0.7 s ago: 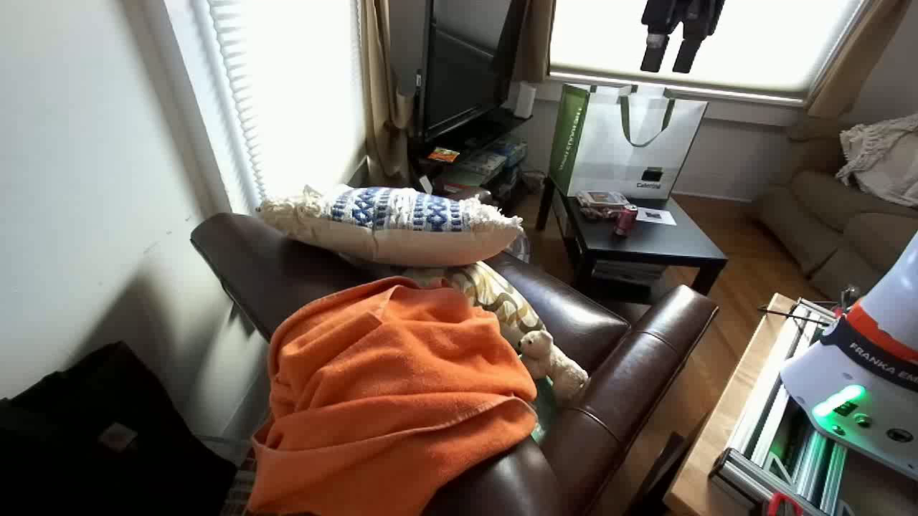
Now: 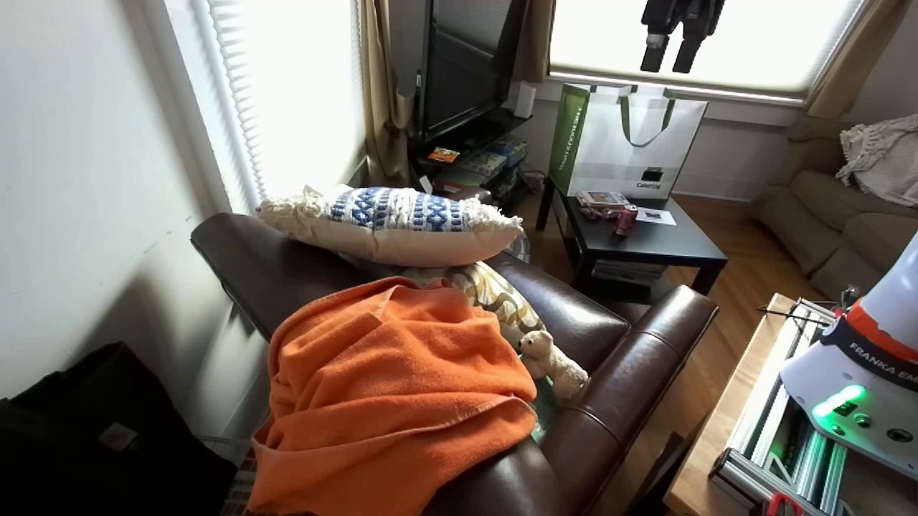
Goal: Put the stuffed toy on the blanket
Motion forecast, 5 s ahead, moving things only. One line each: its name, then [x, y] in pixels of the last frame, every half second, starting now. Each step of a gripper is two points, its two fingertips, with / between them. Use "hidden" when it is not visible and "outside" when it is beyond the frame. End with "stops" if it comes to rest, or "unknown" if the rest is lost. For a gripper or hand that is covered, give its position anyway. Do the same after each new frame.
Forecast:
white stuffed bear: [554, 365] [554, 365] [554, 365] [554, 365] [554, 365] [554, 365] [554, 365] [554, 365] [553, 367] [552, 368] [576, 348]
gripper: [678, 72]/[650, 72] [643, 126]/[614, 129] [621, 229]/[602, 244] [621, 256]/[603, 273] [607, 279]/[580, 297] [603, 337]/[572, 359] [582, 336]/[552, 355] [562, 332]/[537, 349] [557, 341]/[541, 353] [547, 351]/[542, 355] [581, 333]/[578, 335]

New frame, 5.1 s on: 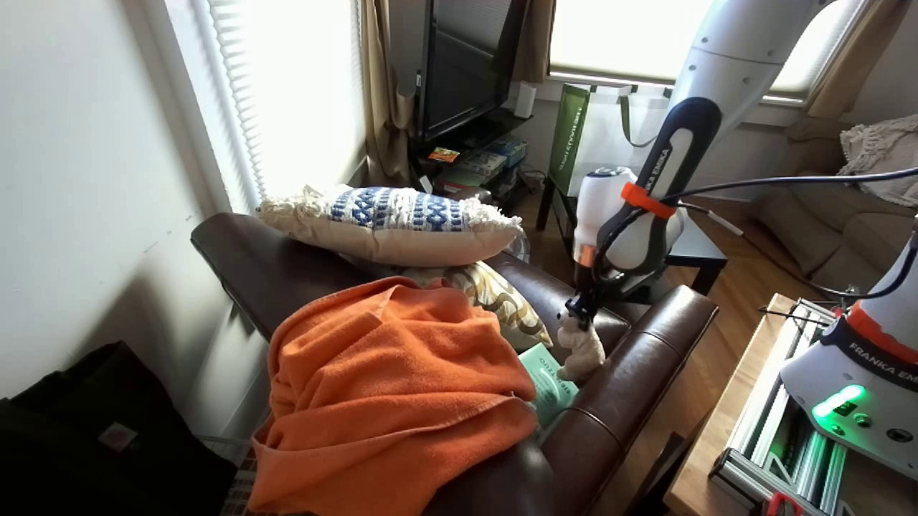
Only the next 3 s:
white stuffed bear: [579, 345] [579, 298] [579, 250] [527, 266] [467, 292] [424, 323] [410, 345]
gripper: [586, 327]/[583, 329] [595, 269]/[592, 270] [582, 213]/[579, 212] [573, 224]/[570, 223] [497, 249]/[490, 247] [421, 265]/[412, 263] [417, 301]/[402, 299]

